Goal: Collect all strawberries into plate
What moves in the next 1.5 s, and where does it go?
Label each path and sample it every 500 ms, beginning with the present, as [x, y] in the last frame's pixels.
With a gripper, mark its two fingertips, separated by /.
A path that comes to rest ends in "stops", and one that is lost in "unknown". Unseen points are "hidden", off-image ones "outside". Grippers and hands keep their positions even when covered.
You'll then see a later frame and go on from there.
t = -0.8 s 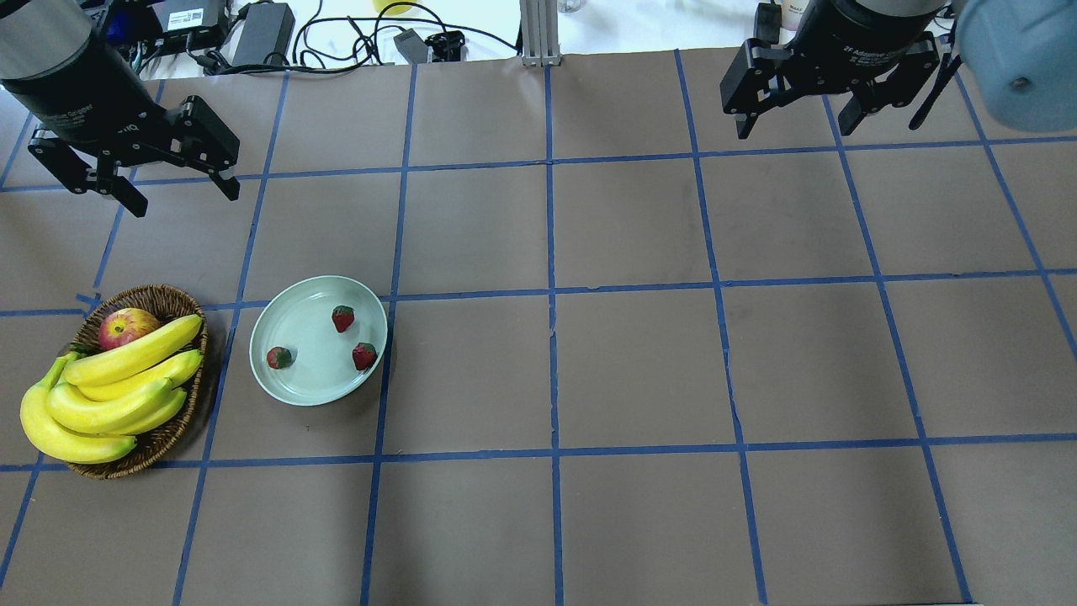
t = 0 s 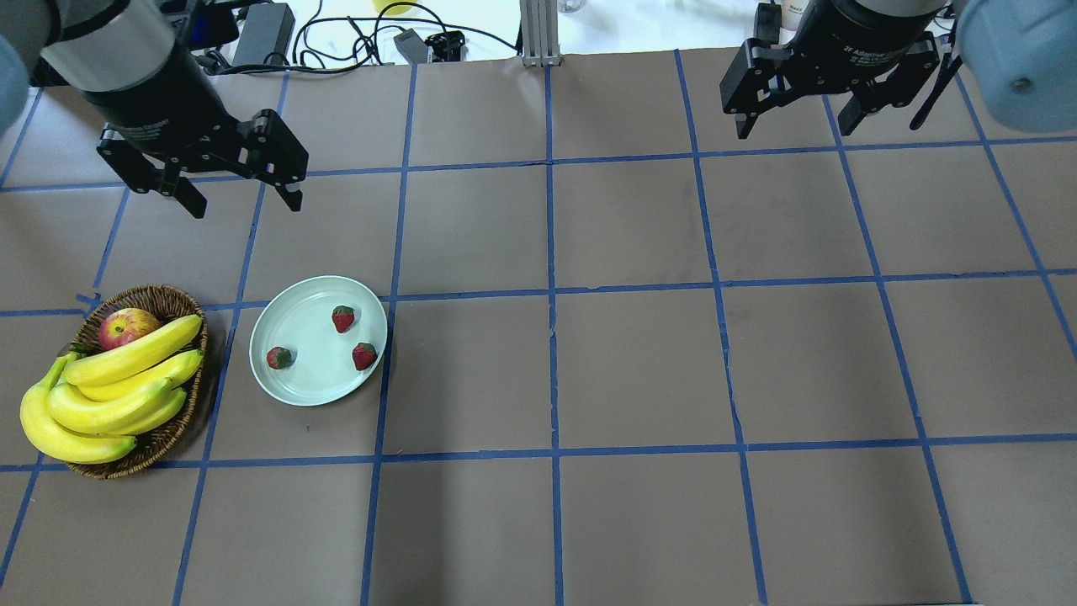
robot's left gripper: [205, 212]/[292, 205] [245, 216]/[332, 213] [243, 217]/[330, 213] [231, 215]/[316, 207]

